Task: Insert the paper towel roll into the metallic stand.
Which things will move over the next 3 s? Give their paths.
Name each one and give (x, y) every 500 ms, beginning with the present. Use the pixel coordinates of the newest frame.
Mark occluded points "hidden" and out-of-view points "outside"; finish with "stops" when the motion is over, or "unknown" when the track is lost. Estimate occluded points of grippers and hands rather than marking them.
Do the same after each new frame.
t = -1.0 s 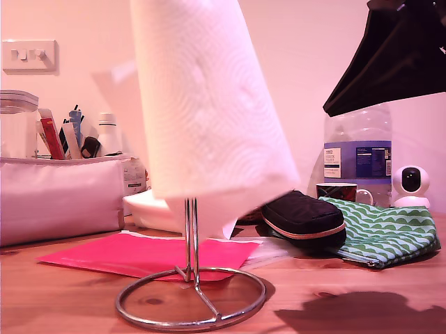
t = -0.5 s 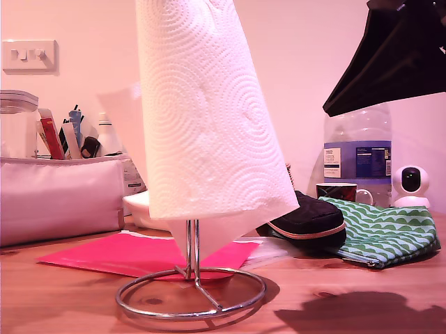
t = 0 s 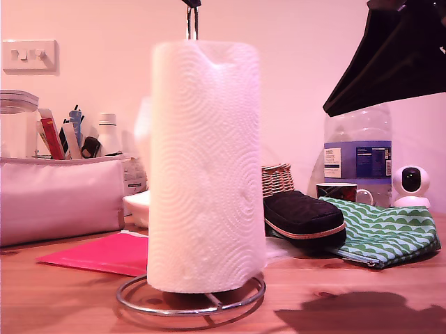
white paper towel roll: (206, 167) (206, 174) (202, 174) (198, 175) stops
metal wire towel stand: (192, 212) (192, 223) stops

